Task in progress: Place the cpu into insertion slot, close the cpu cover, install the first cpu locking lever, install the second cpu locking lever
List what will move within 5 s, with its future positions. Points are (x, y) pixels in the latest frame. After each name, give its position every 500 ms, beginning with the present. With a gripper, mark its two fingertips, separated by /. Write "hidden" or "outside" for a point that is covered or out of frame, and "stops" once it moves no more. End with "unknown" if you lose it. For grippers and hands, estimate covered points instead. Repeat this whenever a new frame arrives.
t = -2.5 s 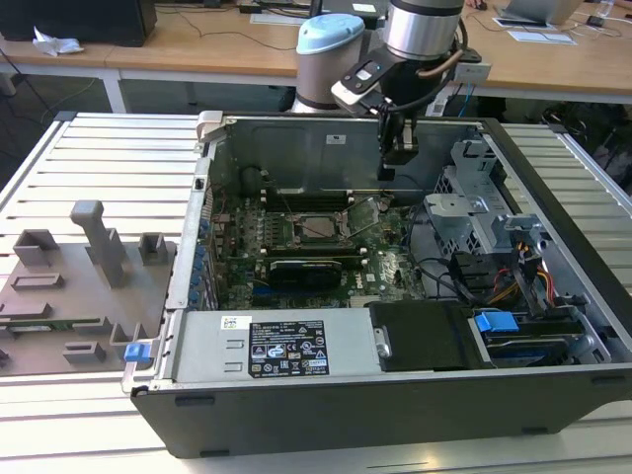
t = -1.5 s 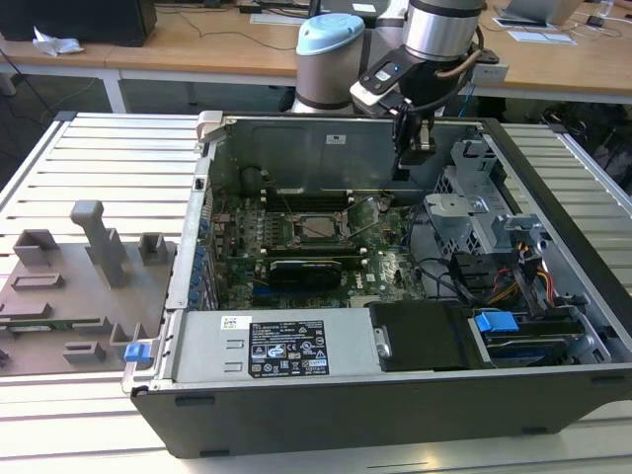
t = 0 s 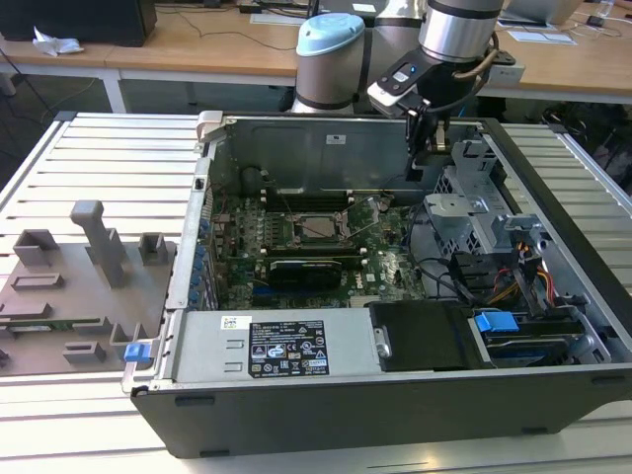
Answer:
gripper: (412, 179)/(412, 179) (412, 180)/(412, 180) (411, 182)/(411, 182) (411, 184)/(411, 183) (410, 185)/(410, 185) (410, 187)/(410, 187) (409, 188)/(409, 188) (408, 192)/(408, 192) (406, 195)/(406, 195) stops

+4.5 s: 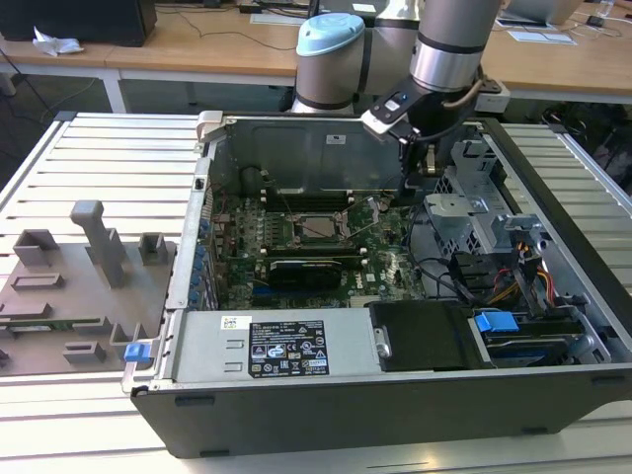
gripper: (405, 197)/(405, 197) (405, 199)/(405, 199) (404, 200)/(404, 200) (404, 202)/(404, 202) (403, 203)/(403, 203) (400, 203)/(400, 203) (398, 204)/(398, 203) (397, 204)/(396, 204) stops

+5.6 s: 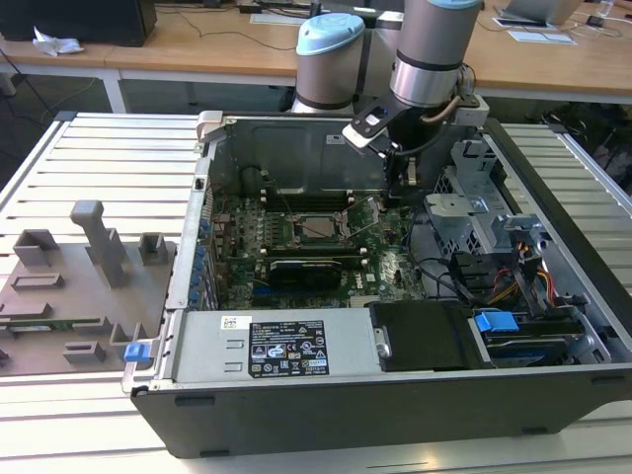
metal cpu socket cover: (361, 217) (361, 217) (360, 216) (356, 215) (353, 214) (350, 213) (348, 213) (346, 213) (344, 214) stops
gripper: (390, 207)/(390, 206) (388, 208)/(388, 208) (382, 209)/(382, 209) (377, 209)/(377, 209) (373, 209)/(373, 209) (370, 209)/(370, 209) (367, 209)/(367, 209) (364, 209)/(364, 209) (360, 210)/(360, 209) (358, 210)/(358, 209) (355, 210)/(355, 209)

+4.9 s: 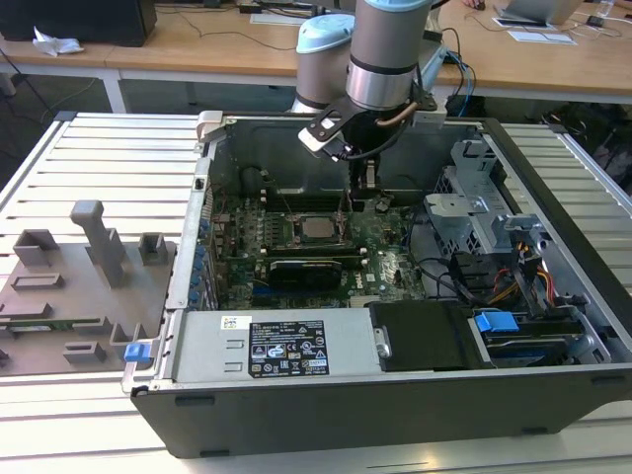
metal cpu socket cover: (341, 214) (336, 218) (330, 221) (325, 224) (320, 227) stops
gripper: (356, 210)/(356, 209) (352, 210)/(352, 210) (350, 210)/(350, 210) (348, 210)/(348, 210) (345, 210)/(345, 210) (343, 210)/(343, 210) (337, 210)/(337, 210) (333, 210)/(333, 210) (330, 211)/(330, 210) (325, 211)/(325, 211) (320, 211)/(320, 211)

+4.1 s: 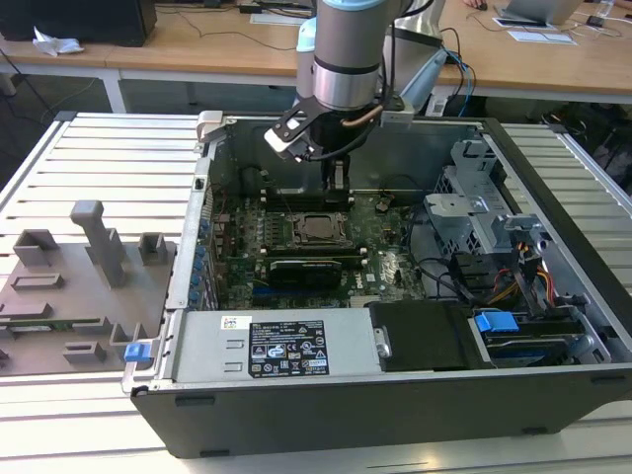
gripper: (329, 211)/(329, 210) (324, 211)/(324, 211) (319, 211)/(319, 211) (315, 212)/(315, 212) (314, 216)/(314, 216) (311, 220)/(311, 219) (309, 222)/(309, 222) (308, 222)/(308, 222) (309, 215)/(309, 214) (310, 209)/(310, 209) (310, 203)/(310, 203)

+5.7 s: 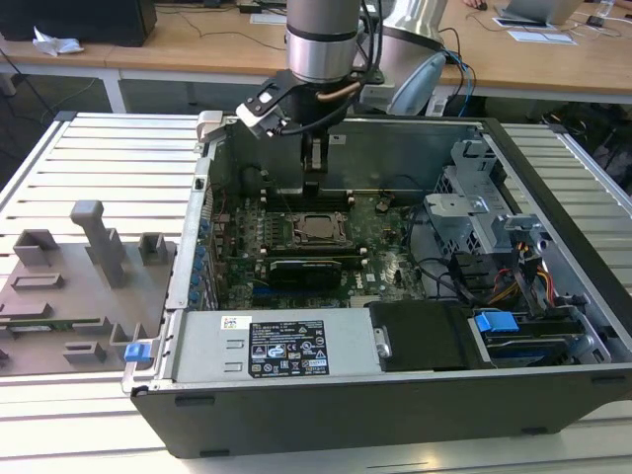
gripper: (311, 194)/(311, 194) (311, 188)/(311, 187) (312, 182)/(312, 182) stops

